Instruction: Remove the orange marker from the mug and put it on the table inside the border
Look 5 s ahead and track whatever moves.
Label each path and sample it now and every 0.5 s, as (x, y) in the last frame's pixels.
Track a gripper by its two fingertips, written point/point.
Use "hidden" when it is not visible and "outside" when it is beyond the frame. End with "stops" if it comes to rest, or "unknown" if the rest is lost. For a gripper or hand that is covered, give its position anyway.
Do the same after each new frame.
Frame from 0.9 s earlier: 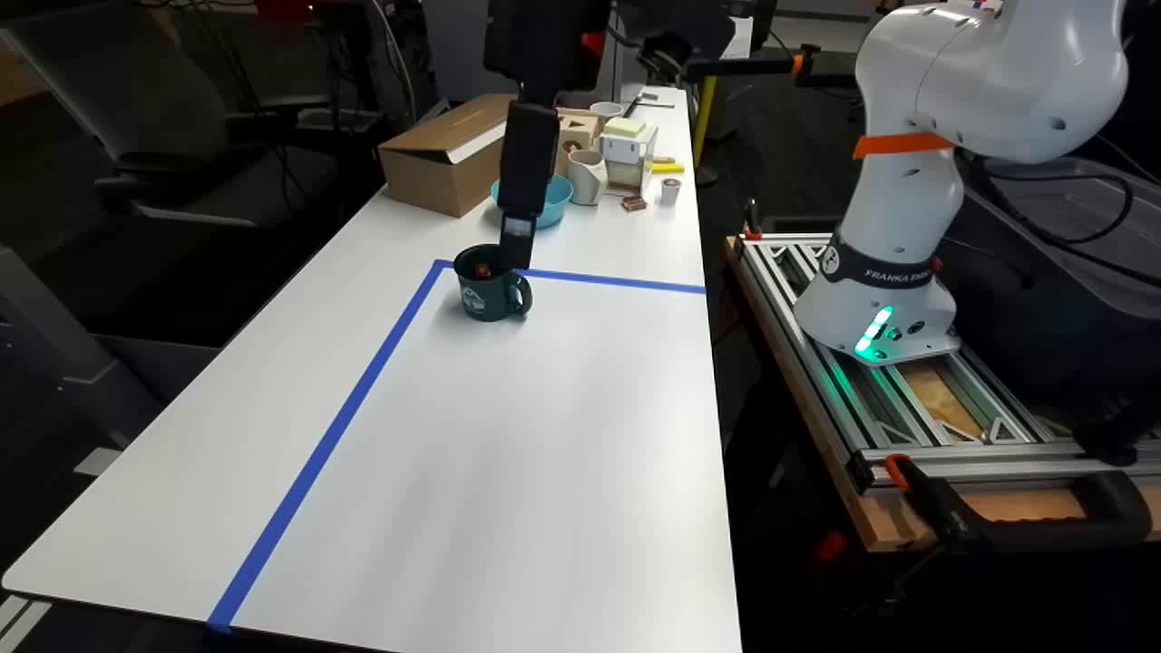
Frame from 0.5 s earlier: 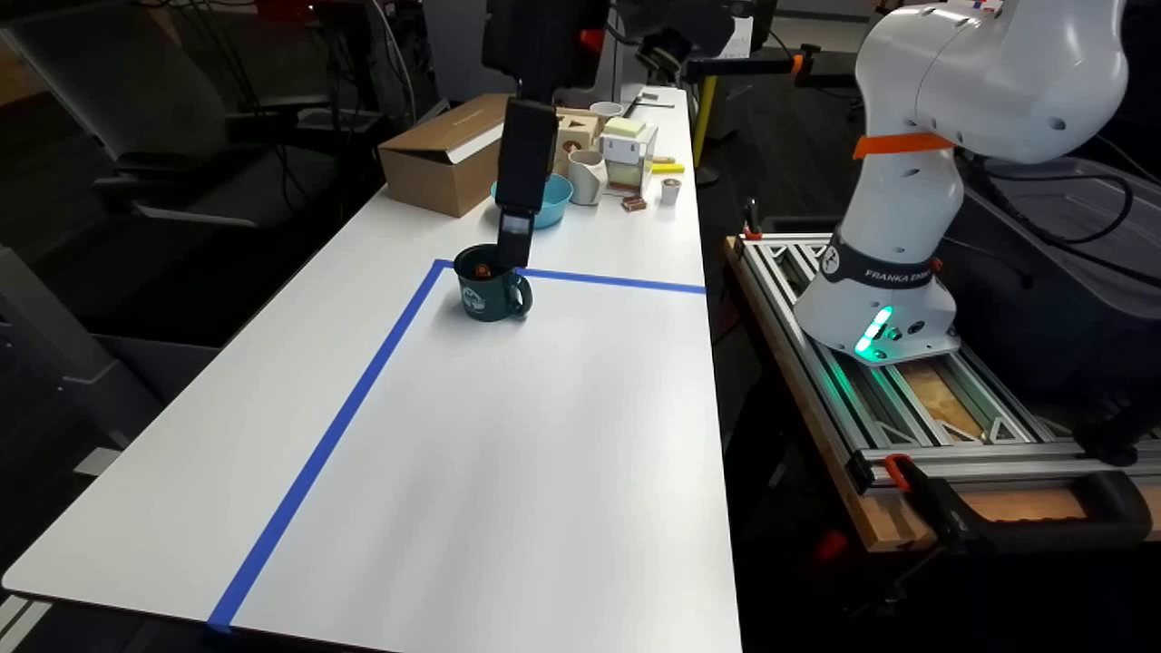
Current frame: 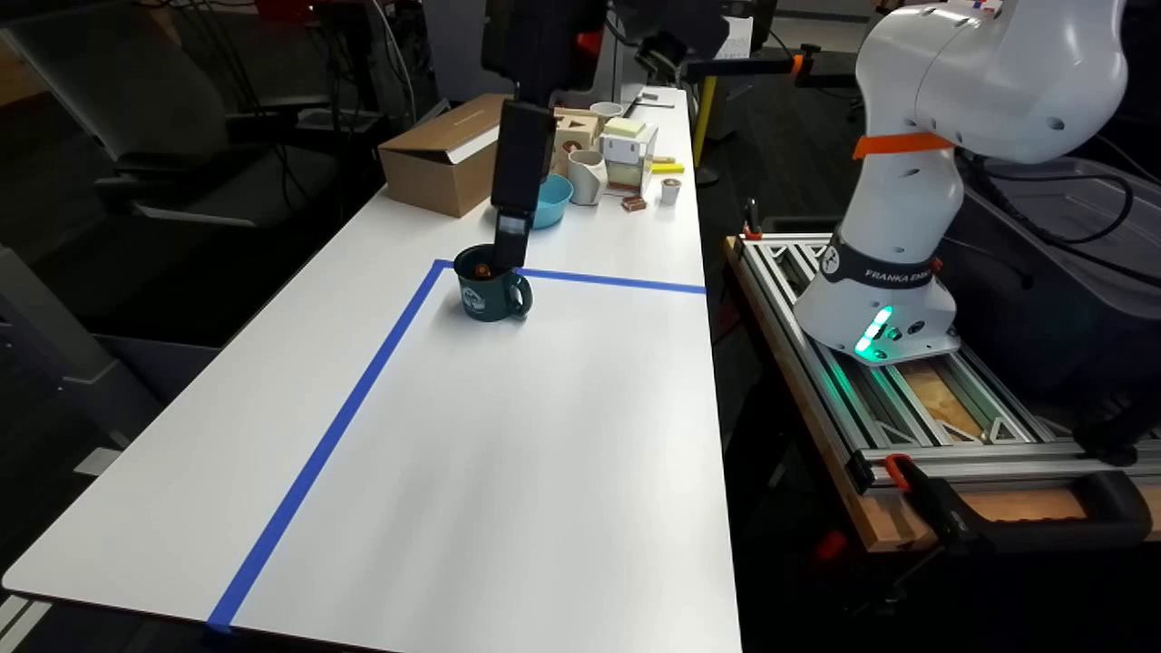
gripper: (518, 226)/(509, 262) (501, 216)/(458, 245) (513, 216)/(455, 235) (527, 204)/(465, 210) (525, 232)/(463, 234) (510, 254)/(450, 256) (498, 268)/(444, 269) (495, 266)/(452, 266) (485, 262)/(474, 262) stops

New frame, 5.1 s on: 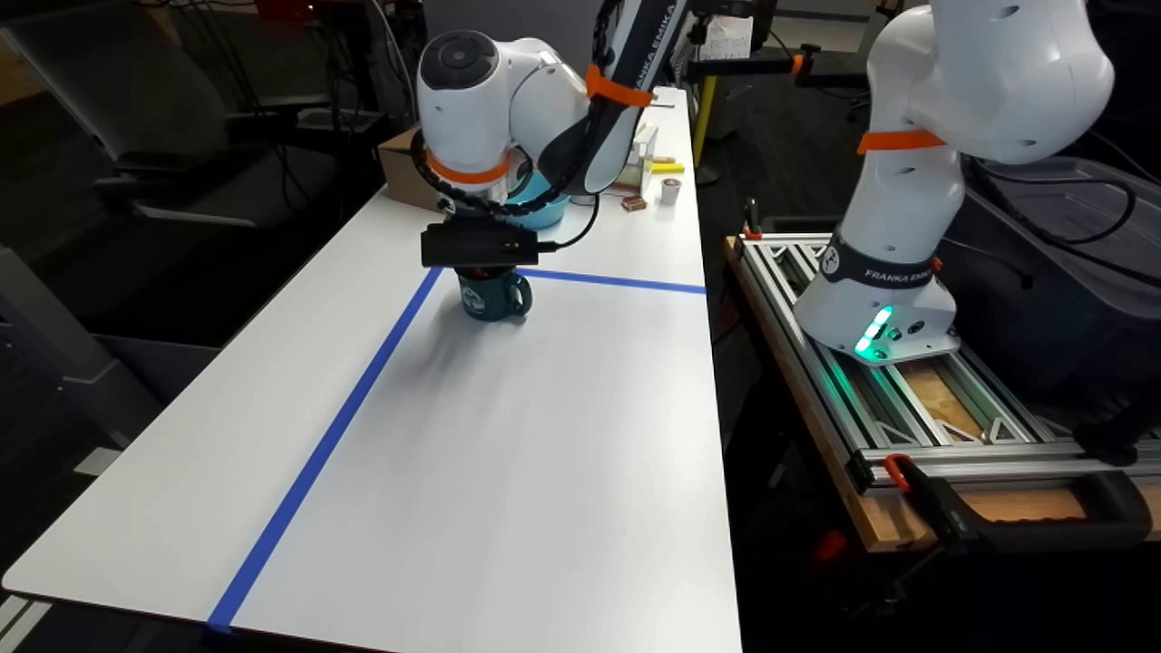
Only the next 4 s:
orange marker: (484, 285) (484, 278) (476, 242) (456, 238) (441, 266) (458, 304) (483, 341) (492, 353) (499, 374)
gripper: (484, 266)/(471, 267) (484, 263)/(472, 264) (479, 230)/(466, 230) (461, 227)/(447, 228) (445, 256)/(431, 258) (470, 298)/(458, 302) (494, 333)/(483, 338) (505, 346)/(489, 355) (532, 343)/(485, 365)

